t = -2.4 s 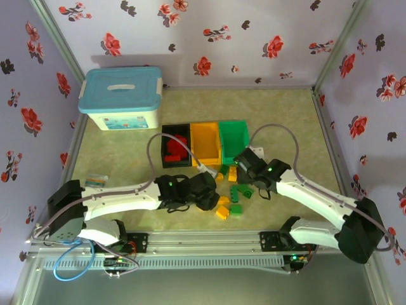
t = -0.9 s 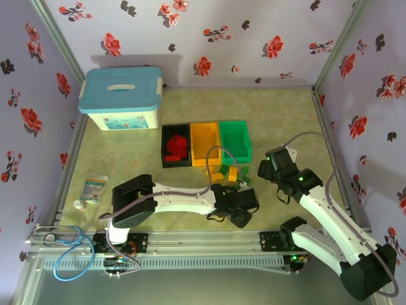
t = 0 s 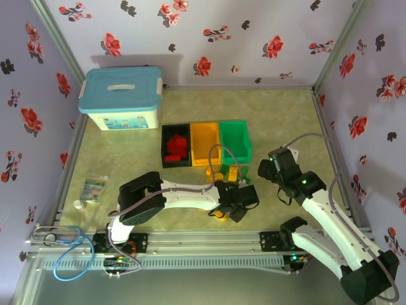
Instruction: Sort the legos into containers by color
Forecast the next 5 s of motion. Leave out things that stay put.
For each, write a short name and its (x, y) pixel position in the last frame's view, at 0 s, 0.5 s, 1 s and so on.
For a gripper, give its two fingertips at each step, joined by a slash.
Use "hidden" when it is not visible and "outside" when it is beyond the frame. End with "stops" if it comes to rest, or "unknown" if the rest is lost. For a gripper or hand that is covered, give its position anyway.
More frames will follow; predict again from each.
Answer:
thin green brick: (224, 170) hidden (224, 170) (224, 170) (224, 170) (224, 170) (223, 170) (220, 166) (214, 148) (212, 146) (222, 165)
robot's left gripper: (231, 206)/(239, 212) (231, 165)/(240, 170) (226, 132)/(242, 136) (214, 135)/(232, 140) (185, 170)/(201, 174) (179, 182)/(195, 185) (180, 184)/(196, 186) (180, 184)/(195, 187) (180, 184)/(196, 187) (178, 185)/(194, 189) (183, 184)/(198, 188)
robot's right gripper: (266, 166)/(285, 172) (269, 166)/(288, 173) (262, 171)/(281, 177) (255, 173)/(274, 177) (240, 172)/(255, 173) (230, 169)/(242, 169) (225, 171)/(235, 170) (227, 172)/(233, 171) (219, 147)/(226, 147) (217, 148)/(224, 148) (230, 170)/(237, 169)

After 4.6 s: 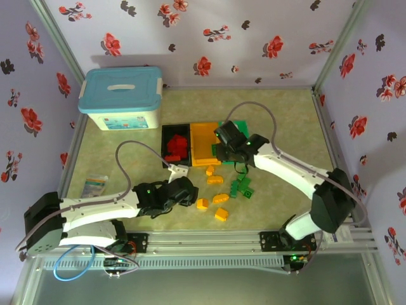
thin green brick: (215, 150) (223, 168) (219, 170) (215, 170) stops
yellow arched brick: hidden (233, 173) (228, 173) (225, 173) hidden hidden hidden hidden hidden (206, 139) (206, 139)
yellow chunky brick: (202, 204) (202, 204) (202, 204) (202, 204) (202, 204) (202, 204) (202, 204) (202, 204) hidden hidden (207, 187)
robot's left gripper: (178, 185)/(194, 189) (183, 184)/(199, 188) (183, 184)/(199, 188) (183, 185)/(198, 189) (182, 185)/(198, 190) (181, 186)/(197, 190) (182, 186)/(197, 190) (187, 192)/(203, 198) (192, 198)/(207, 205) (197, 204)/(206, 207) (199, 167)/(205, 168)
robot's right gripper: (221, 152)/(228, 152) (230, 170)/(236, 170) (227, 172)/(237, 172) (224, 172)/(236, 171) (217, 171)/(232, 170) (218, 173)/(229, 172) (221, 159)/(232, 158) (201, 143)/(224, 140) (218, 152)/(242, 149) (224, 159)/(248, 157) (231, 166)/(254, 164)

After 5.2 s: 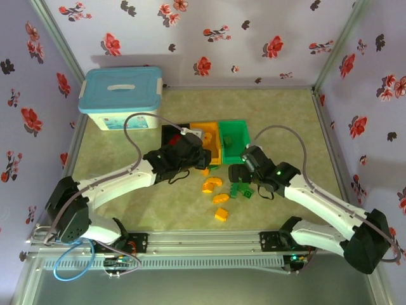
yellow chunky brick: (207, 187) (207, 187) hidden hidden hidden hidden hidden hidden (200, 148) stops
robot's left gripper: (201, 154)/(208, 155) (204, 184)/(217, 187) (205, 188)/(216, 191) (205, 188)/(213, 190) (206, 174)/(213, 176) (199, 141)/(206, 142) (196, 136)/(214, 138) (188, 139)/(206, 141) (177, 157)/(195, 158) (173, 160)/(191, 161) (167, 163)/(185, 164)
robot's right gripper: (234, 171)/(257, 170) (235, 176)/(258, 176) (235, 175)/(257, 174) (234, 176)/(257, 175) (237, 171)/(260, 172) (236, 170)/(259, 171) (232, 174)/(254, 174) (221, 188)/(242, 186) (216, 196)/(237, 198) (211, 196)/(231, 198) (217, 197)/(228, 197)

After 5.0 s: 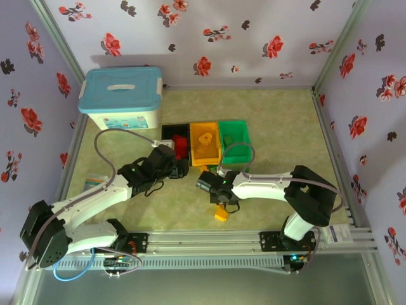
long yellow curved brick: (221, 203) (216, 199) (213, 182) (211, 160) (210, 152) hidden hidden hidden (212, 152) stops
yellow square brick: (221, 214) (221, 214) (221, 214) (221, 214) hidden hidden hidden hidden (210, 142) stops
robot's left gripper: (167, 163)/(185, 164) (165, 163)/(184, 163) (165, 163)/(183, 163) (182, 180)/(200, 186) (207, 201)/(223, 213) (215, 210)/(229, 221) (212, 186)/(220, 190) (199, 130)/(216, 133) (193, 138)/(213, 143) (179, 161)/(198, 165) (187, 170)/(206, 176)
robot's right gripper: (217, 197)/(228, 197) (210, 191)/(217, 191) (208, 174)/(215, 174) (203, 132)/(219, 133) (216, 136)/(239, 138) (227, 145)/(250, 148) (240, 151)/(262, 156) (246, 165)/(267, 170) (242, 171)/(256, 175) (241, 174)/(247, 174) (240, 149)/(245, 150)

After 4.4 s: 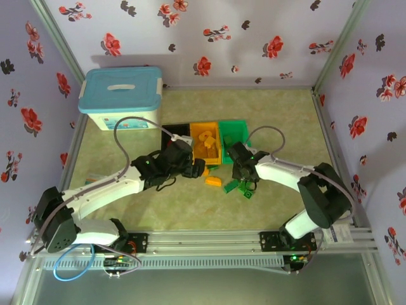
long dark green brick: (231, 186) (231, 186) (231, 186) hidden hidden hidden hidden hidden hidden (232, 149) (232, 150)
robot's left gripper: (182, 159)/(201, 163) (182, 166)/(200, 170) (206, 185)/(222, 194) (224, 187)/(238, 197) (229, 183)/(238, 189) (227, 178)/(238, 186) (229, 174)/(241, 181) (230, 178)/(238, 182) (230, 139)/(236, 142) (225, 134)/(234, 137) (221, 129)/(235, 136)
robot's right gripper: (239, 173)/(249, 174) (242, 159)/(246, 160) (224, 132)/(246, 135) (243, 155)/(266, 160) (248, 159)/(271, 165) (251, 159)/(273, 166) (253, 159)/(275, 166) (254, 160)/(276, 167) (263, 159)/(285, 168) (265, 165)/(287, 174) (257, 173)/(279, 180)

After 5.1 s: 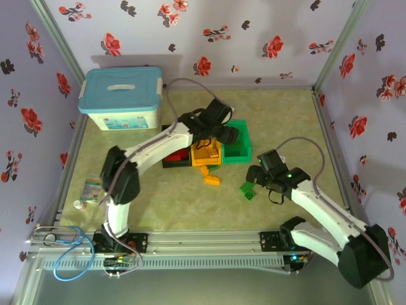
wide green studded brick: (247, 186) (242, 177) (237, 168) (234, 160) (234, 156) (234, 151) (235, 147) stops
robot's left gripper: (219, 128)/(234, 135) (201, 151)/(216, 157) (184, 165)/(200, 170) (179, 170)/(194, 174) (181, 176)/(197, 181) (186, 176)/(202, 181) (235, 188)/(250, 200) (247, 194)/(261, 205) (250, 193)/(257, 197) (238, 145)/(244, 148) (232, 136)/(239, 139)
robot's right gripper: (253, 174)/(274, 182) (241, 182)/(258, 185) (244, 182)/(250, 183) (230, 142)/(236, 143) (232, 136)/(238, 137) (232, 123)/(251, 125) (260, 149)/(282, 155) (269, 153)/(291, 161) (270, 154)/(291, 163) (272, 155)/(293, 164) (270, 158)/(291, 167)

